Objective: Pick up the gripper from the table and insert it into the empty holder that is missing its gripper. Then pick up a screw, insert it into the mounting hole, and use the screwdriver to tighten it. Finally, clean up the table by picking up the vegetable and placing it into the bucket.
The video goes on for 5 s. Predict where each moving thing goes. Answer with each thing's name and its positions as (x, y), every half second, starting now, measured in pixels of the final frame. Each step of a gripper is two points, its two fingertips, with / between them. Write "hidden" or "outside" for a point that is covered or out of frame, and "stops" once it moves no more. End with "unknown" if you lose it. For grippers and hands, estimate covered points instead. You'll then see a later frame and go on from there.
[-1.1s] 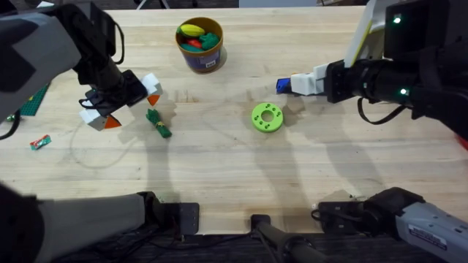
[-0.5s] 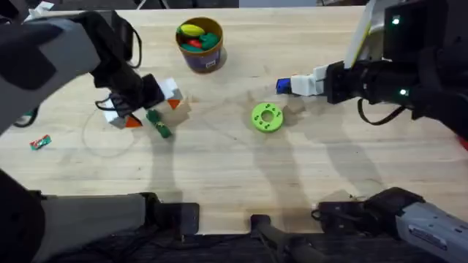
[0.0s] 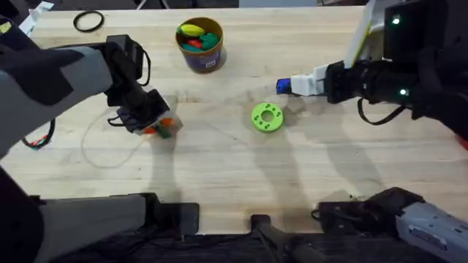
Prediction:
green toy asparagus bundle: (159, 123) (175, 87) (191, 52) (199, 37) (202, 36) stops
blue electric screwdriver: (309, 86) (309, 86) (309, 86) (309, 86) (309, 86) (309, 86) (309, 86) (309, 86) (340, 115) (379, 150) (403, 172)
left gripper: (154, 131)/(165, 123) (170, 93)/(180, 87) (185, 55)/(196, 50) (187, 37)/(200, 37) (179, 33)/(197, 38) (173, 29)/(195, 39) (173, 29)/(195, 39) (161, 38)/(191, 44) (146, 50)/(183, 53) (132, 63)/(174, 62) (123, 71)/(169, 68)
right gripper: (292, 88)/(293, 77) (292, 88)/(293, 77) (292, 88)/(293, 77) (300, 81)/(312, 71) (313, 69)/(343, 60) (324, 59)/(368, 52) (324, 59)/(368, 52) (327, 63)/(371, 56) (332, 69)/(375, 63) (338, 75)/(380, 70) (341, 79)/(383, 74)

